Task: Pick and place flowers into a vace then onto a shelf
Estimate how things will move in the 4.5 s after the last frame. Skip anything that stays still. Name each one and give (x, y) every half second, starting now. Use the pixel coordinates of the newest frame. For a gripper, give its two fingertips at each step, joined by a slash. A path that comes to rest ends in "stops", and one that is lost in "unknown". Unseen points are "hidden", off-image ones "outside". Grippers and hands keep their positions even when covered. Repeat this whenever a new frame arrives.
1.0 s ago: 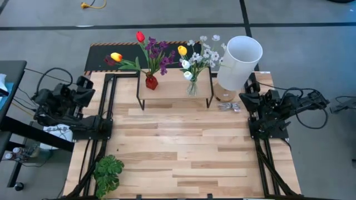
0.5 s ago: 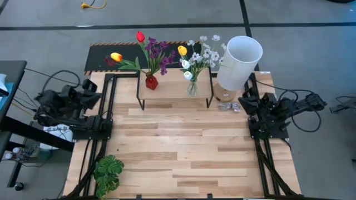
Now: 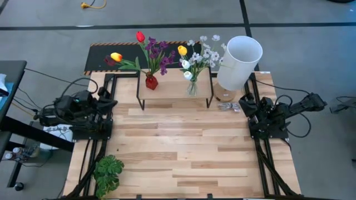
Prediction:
robot's left gripper: (118, 102)/(118, 102) (126, 107)/(126, 107) (126, 107)/(126, 107) (132, 111)/(132, 111) (137, 115)/(137, 115) stops
robot's right gripper: (239, 101)/(239, 101) (241, 98)/(241, 98) (243, 98)/(243, 98) (231, 106)/(231, 106) (226, 111)/(226, 111) (224, 114)/(224, 114) stops

